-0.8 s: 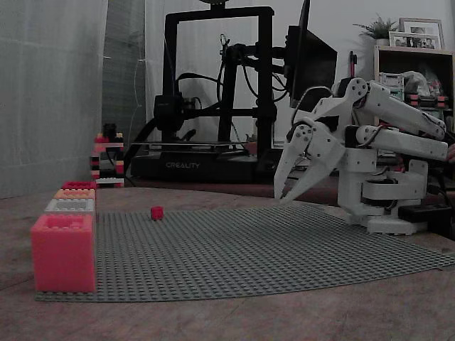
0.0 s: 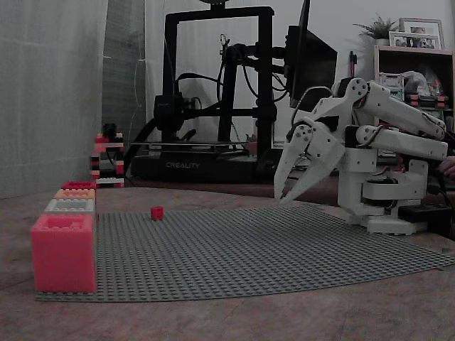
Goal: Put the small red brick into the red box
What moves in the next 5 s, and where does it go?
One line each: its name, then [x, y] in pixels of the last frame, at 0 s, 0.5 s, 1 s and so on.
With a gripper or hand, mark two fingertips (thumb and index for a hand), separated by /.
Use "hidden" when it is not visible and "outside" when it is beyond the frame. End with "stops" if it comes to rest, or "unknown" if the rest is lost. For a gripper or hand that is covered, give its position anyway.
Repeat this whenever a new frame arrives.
hand on the right: [444, 173]/[439, 168] [444, 173]/[437, 168] [443, 170]/[437, 167] [447, 150]/[445, 139] [446, 146]/[444, 129] [423, 129]/[423, 116] [404, 117]/[405, 106] [401, 118]/[403, 107] stops
gripper: [280, 201]/[280, 201] [280, 201]/[280, 201] [280, 201]/[280, 201] [280, 201]/[280, 201] [274, 192]/[274, 192] [206, 171]/[198, 168] [175, 203]/[164, 200] [164, 210]/[153, 206] [165, 211]/[155, 207] [164, 214]/[159, 212] [148, 196]/[148, 196]

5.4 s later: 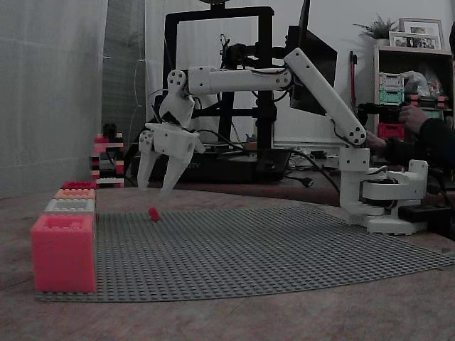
small red brick: [154, 214] [154, 214] [154, 214] [155, 214] [152, 207] [115, 173] hidden hidden hidden hidden hidden
hand on the left: [365, 131]/[361, 138] [365, 135]/[361, 141] [366, 138]/[362, 143] [367, 139]/[363, 144] [364, 126]/[360, 133] outside outside outside [358, 109]/[353, 114] outside outside
hand on the right: [400, 119]/[401, 108] [399, 120]/[400, 109] [399, 120]/[400, 109] [399, 121]/[400, 109] [400, 119]/[401, 108] [397, 121]/[396, 112] [398, 118]/[399, 108] [401, 112]/[405, 102] [405, 106]/[411, 97] [431, 128]/[432, 120] outside
gripper: [158, 201]/[144, 197] [159, 212]/[143, 208] [161, 218]/[146, 214] [159, 218]/[150, 215] [160, 218]/[156, 217] [110, 168]/[107, 165] [84, 178]/[82, 175] [78, 183]/[73, 176] [90, 172]/[89, 171] [195, 156]/[195, 156] [274, 193]/[274, 193]

